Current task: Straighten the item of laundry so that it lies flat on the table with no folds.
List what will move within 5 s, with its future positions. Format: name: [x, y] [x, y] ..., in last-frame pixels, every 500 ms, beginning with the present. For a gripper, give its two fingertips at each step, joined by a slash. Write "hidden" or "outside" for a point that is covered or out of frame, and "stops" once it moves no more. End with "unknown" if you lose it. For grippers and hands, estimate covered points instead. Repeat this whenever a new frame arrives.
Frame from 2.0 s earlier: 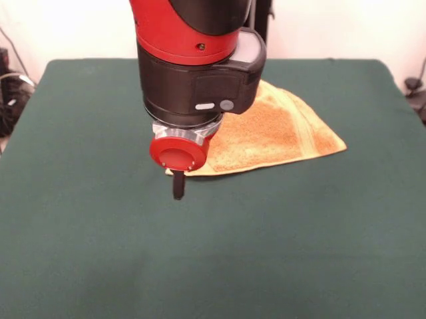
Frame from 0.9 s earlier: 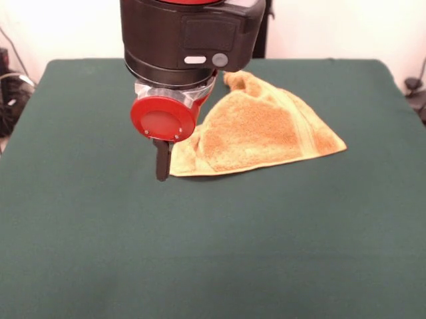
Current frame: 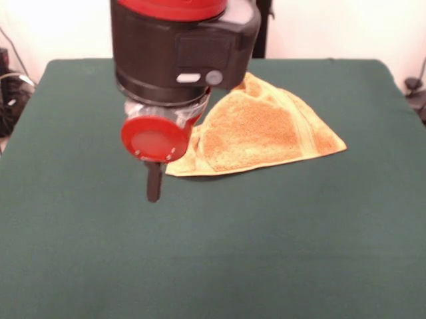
gripper: [144, 193]/[152, 165] [111, 237]/[121, 207] [129, 258]/[136, 227] [160, 265]/[164, 233] [183, 260]/[184, 227] [188, 248]/[189, 214] [184, 240]/[186, 206] [184, 242]/[186, 208] [188, 243]/[189, 209] [196, 243]/[196, 209] [206, 243]/[205, 209]

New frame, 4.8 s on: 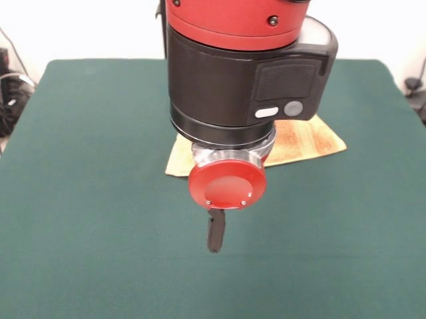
gripper: [203, 243]/[202, 209] [209, 243]/[208, 209] [206, 234]/[205, 201] [203, 230]/[203, 197] [215, 229]/[214, 196] [220, 224]/[218, 192] [242, 211]/[238, 180] [260, 202]/[255, 170] [260, 202]/[254, 170] [260, 202]/[254, 170] [268, 202]/[261, 170]

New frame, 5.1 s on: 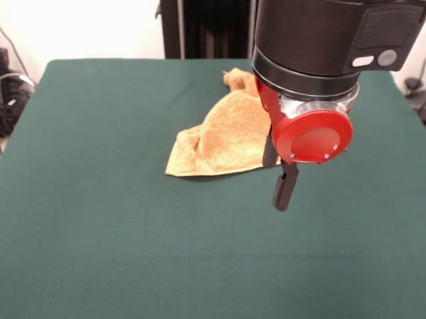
gripper: [271, 202]/[264, 170] [278, 201]/[271, 170] [286, 203]/[278, 172] [283, 198]/[275, 167] [281, 188]/[275, 159] [300, 192]/[292, 163] [303, 193]/[296, 164] [300, 192]/[294, 164] [289, 187]/[284, 159] [295, 181]/[290, 154] [316, 183]/[309, 157]

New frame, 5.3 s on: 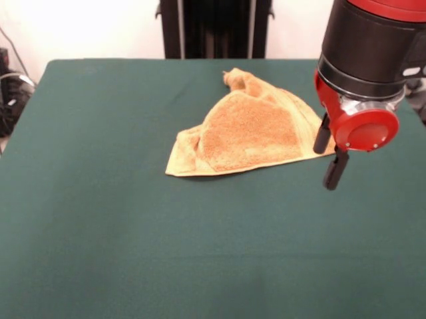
gripper: [321, 183]/[314, 156] [315, 180]/[309, 154] [303, 180]/[299, 155] [317, 177]/[312, 152] [335, 174]/[331, 150] [326, 160]/[324, 137] [320, 153]/[318, 131] [312, 155]/[311, 134] [312, 153]/[311, 132] [307, 152]/[307, 132] [304, 151]/[305, 132]

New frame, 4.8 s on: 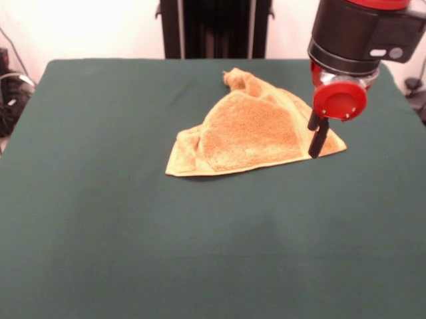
gripper: [308, 151]/[307, 132] [299, 150]/[300, 131] [290, 139]/[293, 121] [305, 136]/[306, 118] [309, 137]/[310, 119] [312, 138]/[314, 121] [324, 137]/[324, 120] [313, 136]/[315, 119] [307, 136]/[309, 120] [310, 137]/[313, 121] [315, 140]/[317, 124]

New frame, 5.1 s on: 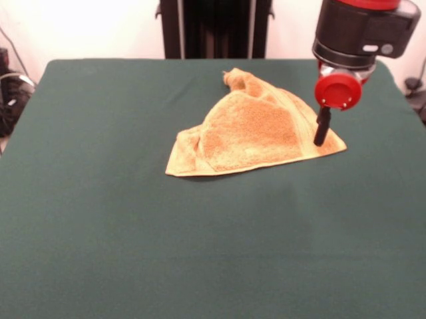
gripper: [313, 141]/[316, 126] [312, 146]/[314, 130] [313, 145]/[315, 130] [311, 145]/[314, 129] [311, 145]/[314, 129] [313, 142]/[316, 126] [322, 141]/[324, 125] [329, 138]/[331, 122] [325, 135]/[327, 120] [320, 131]/[323, 116] [321, 134]/[323, 118]

